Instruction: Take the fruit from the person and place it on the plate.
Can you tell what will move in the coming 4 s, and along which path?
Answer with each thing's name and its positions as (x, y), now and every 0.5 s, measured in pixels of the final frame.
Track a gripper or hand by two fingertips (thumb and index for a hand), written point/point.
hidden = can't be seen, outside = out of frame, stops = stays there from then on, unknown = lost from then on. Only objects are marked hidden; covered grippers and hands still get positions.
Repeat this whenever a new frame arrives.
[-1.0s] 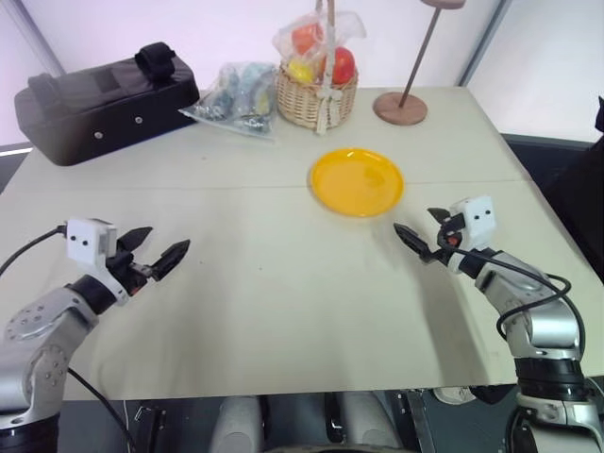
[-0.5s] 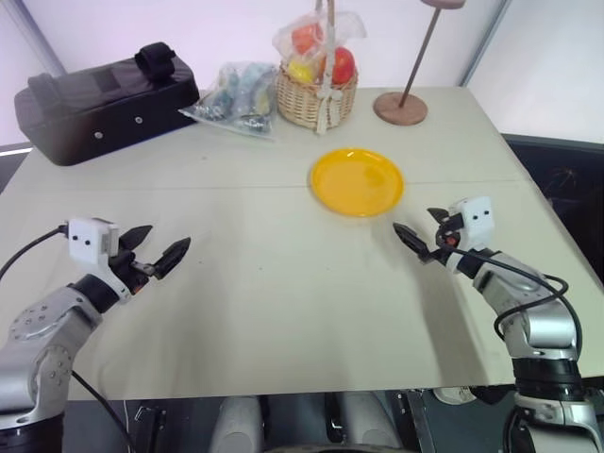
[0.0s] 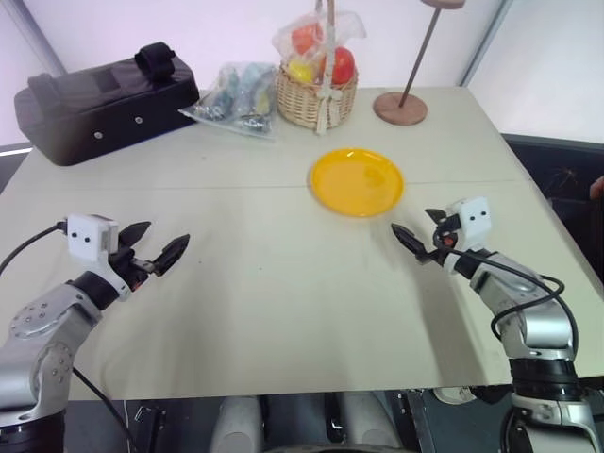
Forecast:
yellow pear: hidden (548, 133) (423, 105) (421, 106) (425, 107) (416, 118) (386, 131) (349, 155) (344, 169)
left gripper: (151, 222)/(190, 234) (151, 222)/(190, 234) (145, 215)/(184, 226) (193, 174)/(210, 201) (220, 185)/(233, 212) (216, 195)/(233, 222) (211, 195)/(230, 222) (210, 206)/(231, 229) (196, 197)/(221, 218)
right gripper: (391, 224)/(425, 210) (390, 224)/(424, 210) (390, 223)/(424, 210) (388, 221)/(421, 207) (389, 146)/(430, 135) (386, 147)/(420, 136) (366, 157)/(388, 146) (337, 176)/(357, 165) (347, 160)/(377, 142)
human hand: outside (561, 121)/(522, 145) (443, 98)/(396, 86) (443, 99)/(398, 90) (445, 101)/(401, 93) (462, 107)/(421, 104) (493, 109)/(473, 109) outside outside

